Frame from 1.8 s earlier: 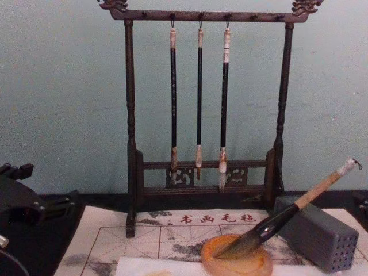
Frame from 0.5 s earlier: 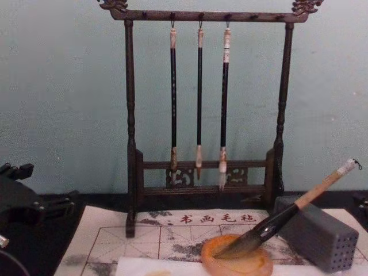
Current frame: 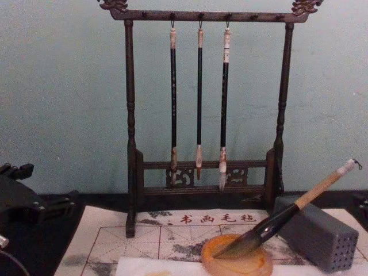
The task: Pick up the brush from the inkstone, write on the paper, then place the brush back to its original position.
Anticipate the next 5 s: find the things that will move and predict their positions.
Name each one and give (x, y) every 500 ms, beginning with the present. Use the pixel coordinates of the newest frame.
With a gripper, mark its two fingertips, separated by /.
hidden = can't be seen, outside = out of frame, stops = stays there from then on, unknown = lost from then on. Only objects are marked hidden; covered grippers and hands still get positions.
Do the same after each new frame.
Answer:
robot's right gripper: (357, 196)/outside (358, 197)/outside (354, 200)/outside (337, 179)/outside (325, 170)/(357, 198) (313, 166)/(342, 199) (303, 161)/(330, 195) (297, 162)/(323, 196) stops

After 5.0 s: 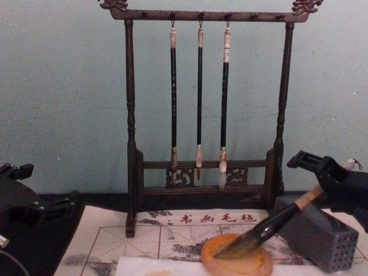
large calligraphy brush with wooden handle: (283, 215) (283, 215) (282, 213) (282, 212) (282, 202) (286, 183) (293, 163) (299, 159) (287, 162) (259, 167) (240, 174)
robot's right gripper: (295, 162)/(321, 196) (298, 167)/(316, 191) (305, 175)/(311, 184) (306, 176)/(311, 182) (305, 166)/(310, 173) (304, 140)/(309, 145) (306, 110)/(312, 114) (305, 105)/(311, 107) (291, 109)/(298, 109) (255, 118)/(263, 116) (226, 125)/(234, 122)

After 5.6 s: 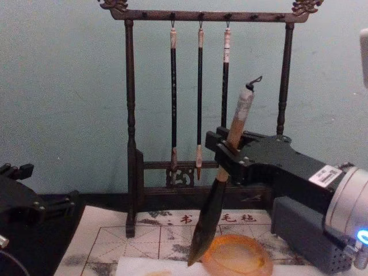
large calligraphy brush with wooden handle: (220, 181) (218, 185) (215, 189) (215, 193) (221, 199) (229, 203) (238, 206) (248, 200) (259, 177) (271, 150) (283, 162)
robot's right gripper: (212, 135)/(220, 131) (207, 141)/(215, 137) (205, 144)/(213, 140) (204, 148)/(213, 144) (209, 152)/(217, 147) (214, 155)/(222, 149) (222, 159)/(230, 153) (234, 159)/(242, 153) (248, 127)/(256, 122) (272, 96)/(280, 95) (304, 108)/(311, 112)

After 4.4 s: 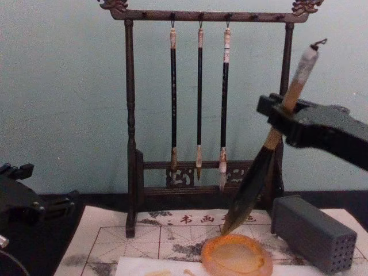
large calligraphy brush with wooden handle: (268, 147) (281, 160) (294, 172) (289, 188) (282, 199) (281, 202) (281, 206) (281, 208) (281, 211) stops
robot's right gripper: (264, 100)/(272, 98) (299, 102)/(305, 105) (312, 127)/(318, 131) (305, 150)/(311, 156) (302, 158)/(307, 164) (301, 163)/(306, 169) (301, 170)/(306, 176) (301, 168)/(307, 176) (294, 161)/(311, 182) (290, 156)/(316, 188) (298, 158)/(324, 189)

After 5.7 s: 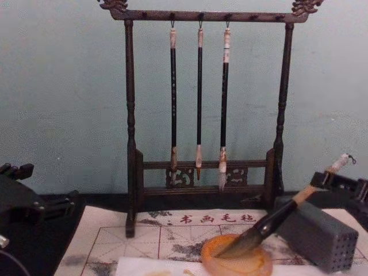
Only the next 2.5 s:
robot's right gripper: (317, 177)/(352, 200) (305, 203)/(349, 196) (301, 226)/(346, 203) stops

